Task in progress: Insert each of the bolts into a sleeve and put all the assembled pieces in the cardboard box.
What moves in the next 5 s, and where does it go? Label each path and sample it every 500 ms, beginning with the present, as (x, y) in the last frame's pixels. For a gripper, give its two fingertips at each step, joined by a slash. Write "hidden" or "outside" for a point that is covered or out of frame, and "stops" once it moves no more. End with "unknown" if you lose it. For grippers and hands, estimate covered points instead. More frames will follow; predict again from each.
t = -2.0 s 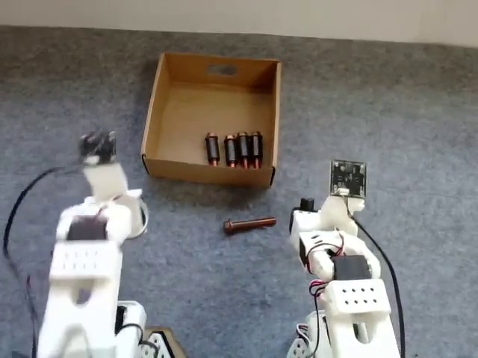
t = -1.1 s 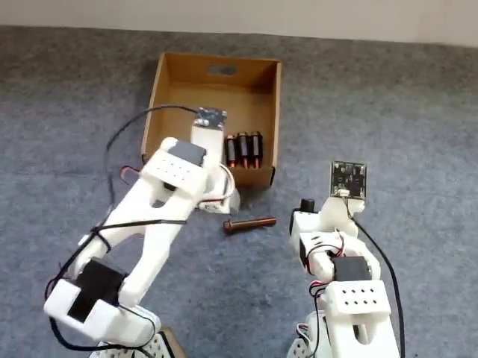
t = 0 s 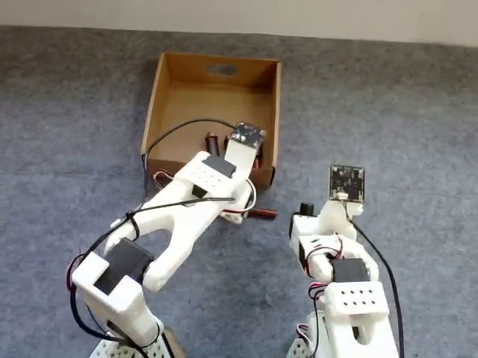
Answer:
copper-colored bolt: (251, 213) (245, 221) (242, 226) (242, 226) (242, 226) (242, 226) (242, 226) (239, 227) (222, 232) (200, 239) (193, 237)
left gripper: (223, 215)/(235, 219) (213, 221)/(225, 226) (208, 222)/(221, 226) (208, 215)/(223, 213) (209, 214)/(229, 206) (212, 215)/(235, 203) (217, 214)/(238, 205) (223, 219)/(240, 213) (216, 223)/(228, 222) (195, 228)/(207, 229) (187, 228)/(199, 228)

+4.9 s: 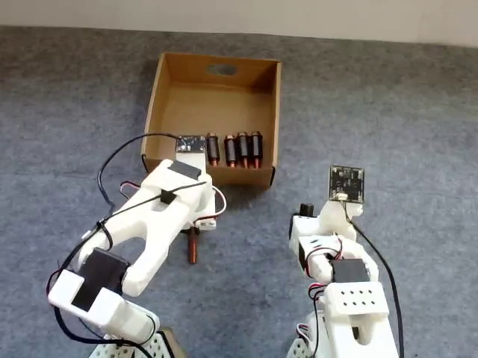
copper-colored bolt: (193, 238) (194, 235) (195, 233) (193, 227) (190, 216) (183, 179) (198, 154) (229, 149) (265, 142) (276, 150) (272, 156)
black sleeve: (306, 215) (306, 215) (306, 216) (306, 216) (306, 217) (298, 212) (286, 201) (273, 187) stops
left gripper: (187, 229)/(199, 229) (188, 226)/(200, 226) (188, 224)/(200, 224) (187, 218)/(199, 218) (183, 205)/(195, 204) (176, 170)/(189, 168) (192, 147)/(205, 144) (223, 141)/(239, 139) (260, 132)/(276, 135) (270, 140)/(284, 144) (266, 148)/(280, 151)
right gripper: (299, 216)/(314, 218) (299, 216)/(314, 218) (298, 218)/(313, 219) (298, 218)/(313, 219) (297, 218)/(312, 220) (289, 213)/(305, 214) (276, 202)/(294, 201) (262, 189)/(282, 186) stops

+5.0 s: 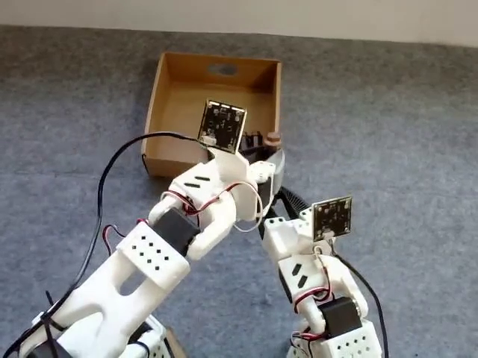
copper-colored bolt: (272, 156) (266, 175) (273, 188) (274, 188) (277, 183) (255, 162) (215, 134) (192, 120) (193, 128) (194, 137) (196, 141)
black sleeve: (270, 189) (268, 186) (273, 188) (274, 188) (277, 182) (255, 160) (215, 130) (192, 116) (193, 125) (194, 134) (196, 137)
left gripper: (266, 148)/(280, 151) (260, 167)/(275, 170) (250, 199)/(293, 203) (146, 204)/(172, 193) (99, 215)/(114, 202) (95, 218)/(106, 209) (95, 211)/(105, 207) (96, 207)/(105, 205) stops
right gripper: (261, 190)/(280, 188) (259, 189)/(278, 187) (264, 188)/(283, 186) (265, 188)/(284, 186) (267, 181)/(287, 178) (245, 159)/(264, 156) (206, 132)/(223, 130) (183, 119)/(199, 118) (184, 128)/(200, 127) (186, 138)/(201, 136) (188, 142)/(203, 140)

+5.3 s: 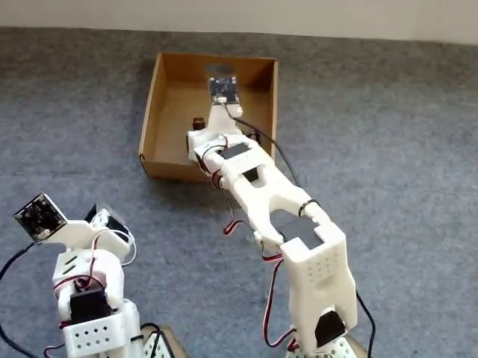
copper-colored bolt: (199, 139) (196, 144) hidden hidden (211, 147) stops
black sleeve: (199, 135) (197, 141) hidden hidden (212, 142) stops
right gripper: (190, 139)/(206, 138) (196, 142)/(212, 145) (186, 144)/(199, 141) (185, 151)/(197, 147) (204, 143)/(214, 142) (213, 113)/(224, 112) (226, 101)/(238, 101) (253, 137)/(265, 135) (269, 186)/(282, 184) (273, 219)/(286, 217) (273, 238)/(284, 236)

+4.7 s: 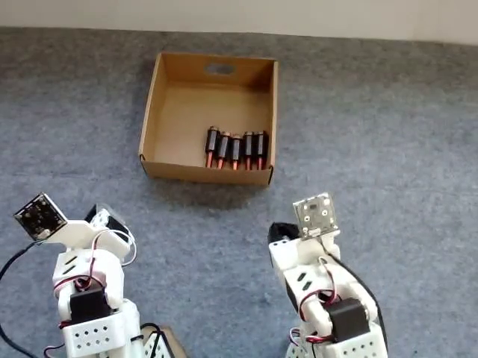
left gripper: (96, 207)/(105, 205) (101, 211)/(110, 209) (125, 227)/(136, 227) (118, 253)/(128, 251) (124, 252)/(134, 250) stops
right gripper: (274, 225)/(285, 225) (273, 244)/(284, 242) (276, 255)/(286, 253) (276, 255)/(286, 253) (276, 255)/(286, 253) (290, 250)/(300, 249) stops

